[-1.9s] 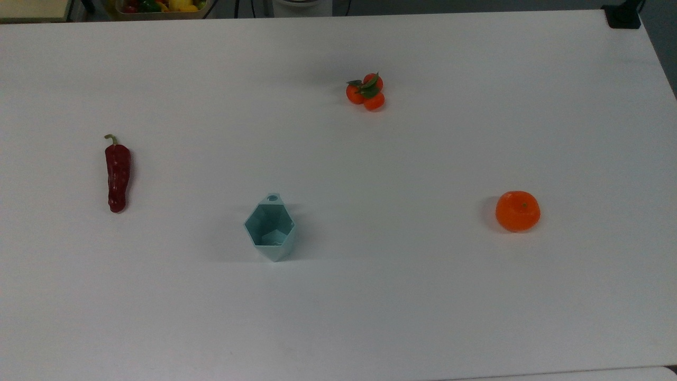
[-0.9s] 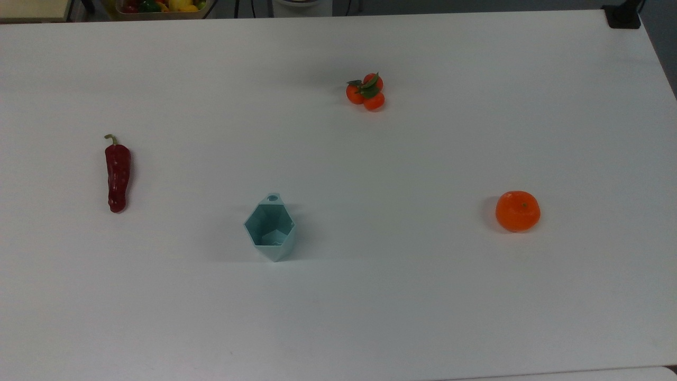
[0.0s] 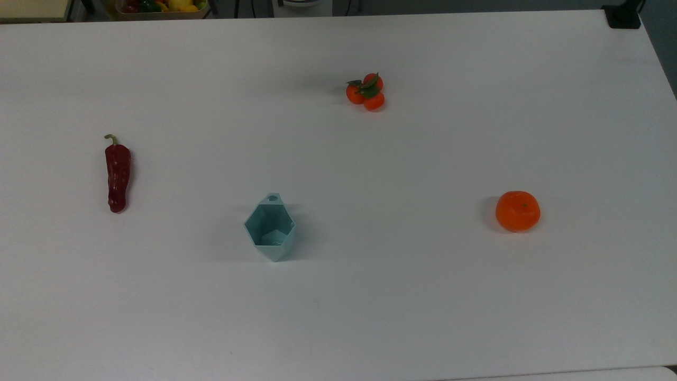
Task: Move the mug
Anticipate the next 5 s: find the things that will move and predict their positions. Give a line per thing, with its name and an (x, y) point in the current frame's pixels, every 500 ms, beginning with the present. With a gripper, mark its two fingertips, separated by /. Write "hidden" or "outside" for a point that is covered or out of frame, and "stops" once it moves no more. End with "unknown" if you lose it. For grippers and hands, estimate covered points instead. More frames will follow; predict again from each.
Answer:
gripper: (217, 15)/(277, 8) (217, 72)/(274, 68) (224, 123)/(275, 124) (231, 167)/(272, 168) (251, 190)/(291, 190) (259, 207)/(299, 208) (261, 216)/(299, 217) (265, 218)/(295, 218) (266, 218)/(295, 218) (274, 219)/(286, 220) (274, 219)/(286, 220)

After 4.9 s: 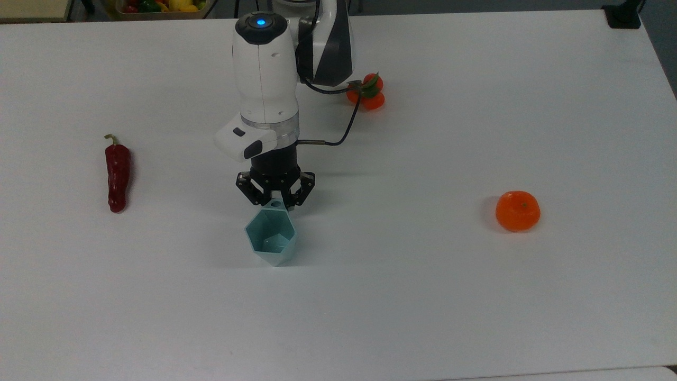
teal hexagonal mug: (272, 234) (266, 229) (248, 164) (233, 79) (232, 45) (244, 65) (254, 85) (260, 97) stops
gripper: (274, 219)/(286, 220) (270, 214)/(282, 215) (256, 154)/(269, 154) (238, 54)/(251, 54) (227, 29)/(239, 27) (241, 50)/(252, 48) (250, 78)/(261, 76) (254, 83)/(265, 81) (254, 83)/(265, 81) (253, 84)/(267, 81) (239, 84)/(280, 74)

